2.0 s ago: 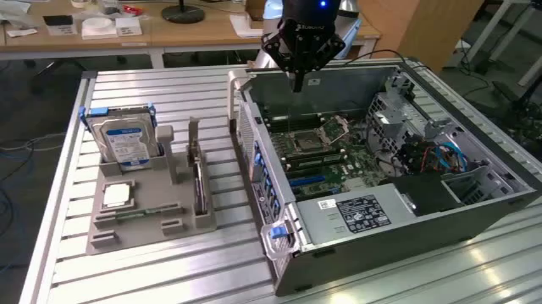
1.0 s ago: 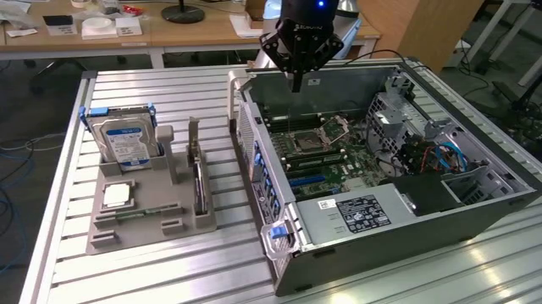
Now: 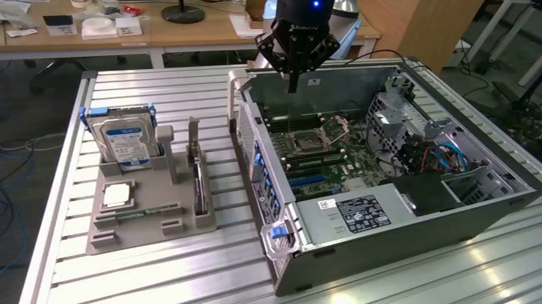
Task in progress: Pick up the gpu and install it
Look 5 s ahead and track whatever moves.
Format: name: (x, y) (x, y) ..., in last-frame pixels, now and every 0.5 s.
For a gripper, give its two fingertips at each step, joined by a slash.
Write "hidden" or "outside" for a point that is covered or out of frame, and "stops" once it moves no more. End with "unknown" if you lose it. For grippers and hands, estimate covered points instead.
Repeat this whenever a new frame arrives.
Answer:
gripper: (289, 90)/(289, 90) (288, 90)/(288, 90) (287, 90)/(286, 90) (284, 91)/(283, 91) (282, 91)/(281, 91) (280, 91)/(280, 91) (279, 92)/(278, 92) (277, 92)/(277, 92) (276, 92)/(275, 92) stops

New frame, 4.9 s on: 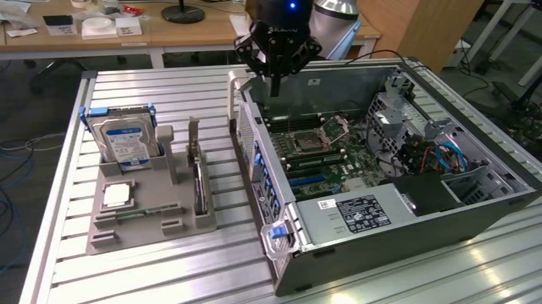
gripper: (272, 93)/(272, 93) (271, 94)/(270, 94) (269, 94)/(269, 94) (268, 95)/(268, 95) (267, 95)/(267, 95) (266, 95)/(266, 95) (265, 95)/(265, 95) stops

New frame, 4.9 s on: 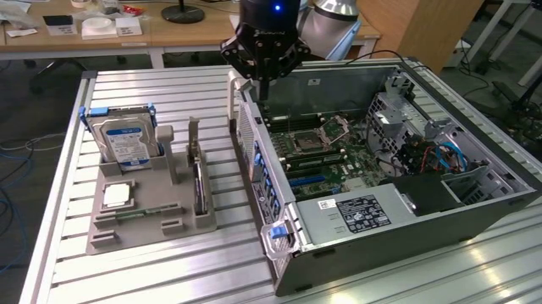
gripper: (261, 97)/(261, 97) (261, 97)/(260, 97) (260, 98)/(259, 98) (259, 98)/(258, 98) (257, 99)/(257, 99) (256, 100)/(256, 101) (254, 102)/(254, 102) (252, 104)/(252, 104) (252, 106)/(251, 106) stops

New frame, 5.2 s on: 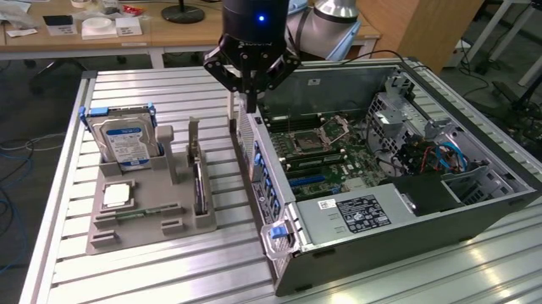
gripper: (250, 110)/(249, 110) (249, 111)/(249, 112) (248, 113)/(248, 113) (248, 115)/(247, 115) (247, 117)/(247, 117) (246, 118)/(246, 119) (246, 120)/(245, 121) (245, 122)/(245, 122) (244, 124)/(244, 124) (243, 126)/(243, 126) (240, 127)/(239, 127)

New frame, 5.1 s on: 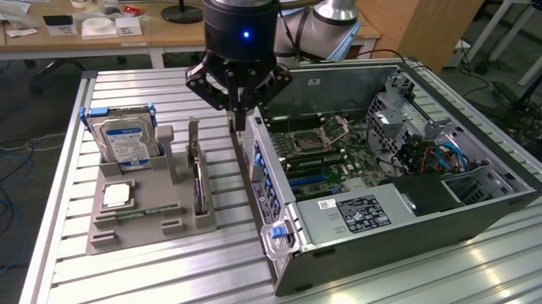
gripper: (239, 127)/(238, 127) (236, 127)/(235, 127) (234, 126)/(233, 126) (231, 125)/(231, 125) (229, 124)/(228, 124) (227, 123)/(227, 123) (225, 121)/(225, 121) (221, 120)/(220, 120) (220, 120)/(220, 120) (219, 120)/(219, 120) (212, 115)/(212, 115)

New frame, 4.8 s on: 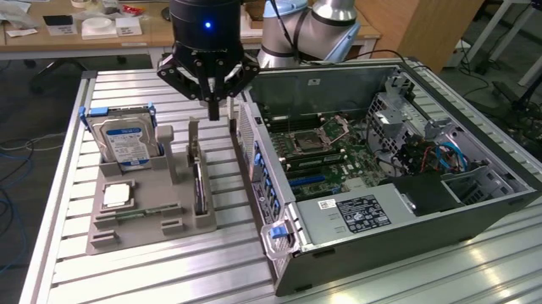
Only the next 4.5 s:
gripper: (215, 118)/(214, 118) (208, 113)/(208, 113) (206, 115)/(205, 115) (201, 117)/(201, 117) (193, 119)/(192, 119) (190, 119)/(189, 119) (190, 119)/(189, 119) (190, 119)/(189, 119) (193, 119)/(187, 120) (200, 118)/(179, 120)

